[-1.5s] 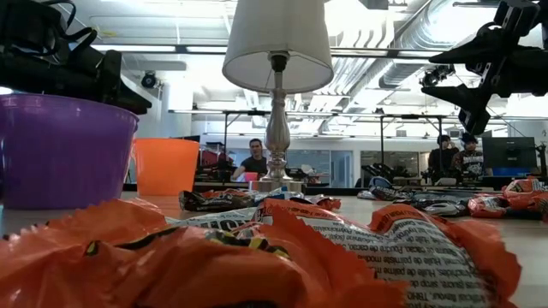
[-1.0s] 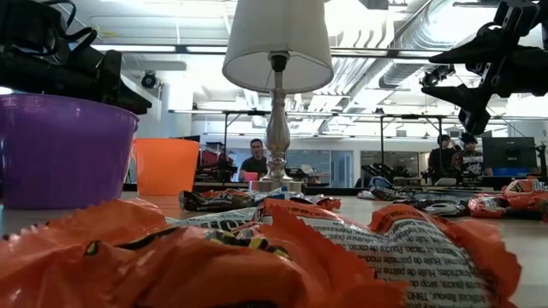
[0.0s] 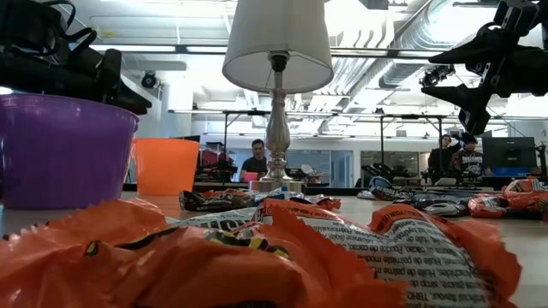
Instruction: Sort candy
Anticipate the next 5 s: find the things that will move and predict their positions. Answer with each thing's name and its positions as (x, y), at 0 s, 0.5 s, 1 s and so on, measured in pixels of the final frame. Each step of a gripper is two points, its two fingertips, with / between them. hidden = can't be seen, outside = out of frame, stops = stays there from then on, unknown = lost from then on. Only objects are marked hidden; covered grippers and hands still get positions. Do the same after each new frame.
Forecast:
robot's left gripper: (147, 110)/(151, 106) (146, 111)/(150, 105) (152, 101)/(154, 95) (152, 101)/(154, 95) (150, 112)/(153, 106) (154, 108)/(156, 102) (154, 108)/(156, 102) (153, 109)/(155, 103) (152, 109)/(155, 103) (157, 70)/(158, 64) (182, 86)/(184, 81)
robot's right gripper: (428, 65)/(422, 92) (429, 65)/(422, 92) (429, 65)/(422, 92) (429, 66)/(422, 92) (429, 66)/(422, 92) (429, 66)/(422, 92) (428, 65)/(422, 92) (427, 66)/(421, 92) (424, 67)/(420, 94) (427, 34)/(422, 62) (393, 41)/(398, 63)

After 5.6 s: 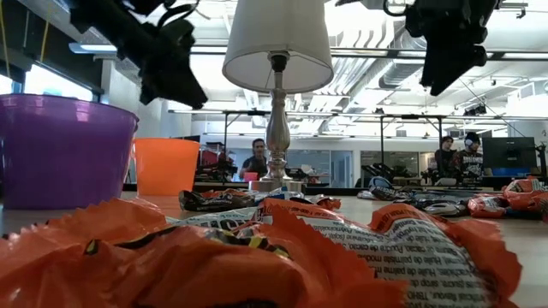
small silver-wrapped candy bar: (276, 193) (276, 193) (276, 193) (276, 193) (276, 193) (276, 193) (276, 193) (279, 191) (277, 190) (241, 165) (199, 133)
robot's left gripper: (203, 106)/(207, 102) (222, 117)/(224, 114) (255, 144)/(257, 144) (249, 180)/(250, 182) (250, 193)/(251, 195) (256, 189)/(258, 190) (251, 189)/(252, 191) (256, 215)/(258, 219) (257, 212)/(257, 212) (258, 147)/(258, 147) (181, 102)/(181, 102)
robot's right gripper: (425, 88)/(434, 97) (427, 89)/(438, 98) (455, 96)/(464, 103) (457, 96)/(464, 103) (458, 96)/(464, 103) (458, 96)/(464, 103) (458, 96)/(464, 103) (458, 96)/(464, 103) (458, 96)/(464, 103) stops

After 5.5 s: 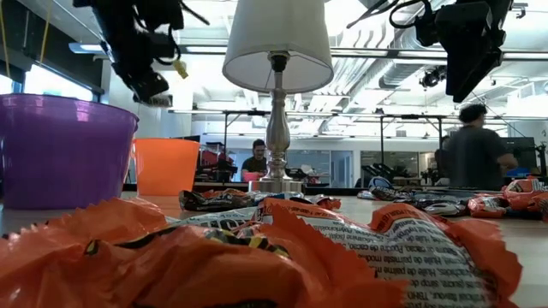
brown and white candy bar: (272, 196) (272, 196) (272, 196) (272, 196) (272, 196) (272, 196) (273, 196) (278, 196) (265, 185) (212, 137) (179, 109)
robot's left gripper: (146, 99)/(146, 99) (163, 115)/(163, 115) (165, 120)/(168, 121) (204, 108)/(206, 105) (232, 161)/(233, 161) (256, 165)/(258, 166) (257, 194)/(260, 195) (255, 215)/(257, 216) (250, 194)/(250, 194) (206, 131)/(206, 131) (169, 104)/(169, 104)
robot's right gripper: (450, 97)/(457, 103) (448, 97)/(455, 103) (448, 97)/(455, 103) (450, 96)/(457, 103) (455, 97)/(462, 103) (461, 98)/(466, 104) (465, 99)/(469, 104) stops

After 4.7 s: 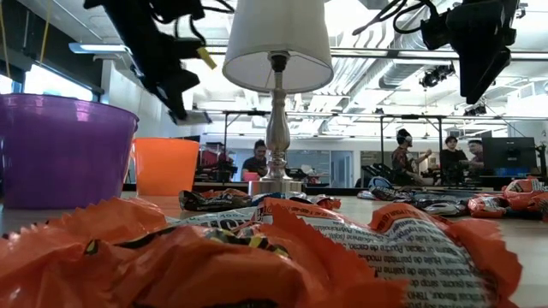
brown and white candy bar: (191, 118) (176, 116) hidden hidden hidden hidden hidden hidden hidden hidden hidden
robot's left gripper: (182, 114)/(182, 114) (162, 115)/(162, 115) (162, 124)/(164, 124) (196, 117)/(199, 114) (216, 135)/(220, 130) (257, 168)/(262, 164) (257, 193)/(263, 191) (269, 185)/(272, 183) (273, 182)/(277, 178) (262, 188)/(271, 182) (258, 207)/(268, 202)
robot's right gripper: (466, 98)/(472, 104) (465, 99)/(470, 105) (464, 99)/(469, 105) (465, 99)/(469, 104) (469, 100)/(473, 105) (476, 101)/(479, 105) (482, 102)/(484, 106) (487, 101)/(489, 106) (481, 100)/(483, 105) (475, 99)/(478, 105) (472, 98)/(475, 105)

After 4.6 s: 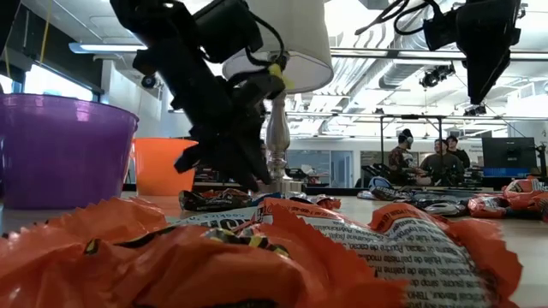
blue and white candy bar: (274, 198) (274, 199) (274, 200) (279, 202) (281, 202) (282, 201) (283, 200) (278, 193) (245, 161) (202, 131) (167, 109)
orange wrapped candy: (315, 204) (315, 204) (315, 204) (321, 205) (323, 205) (325, 205) (329, 205) stops
robot's left gripper: (256, 192)/(265, 186) (256, 209)/(266, 203) (246, 214)/(255, 210) (265, 205)/(273, 200) (262, 206)/(273, 199) (265, 205)/(279, 192) (272, 214)/(284, 205) (280, 215)/(281, 215) (277, 150)/(277, 150) (195, 125)/(195, 125) (173, 97)/(173, 98)

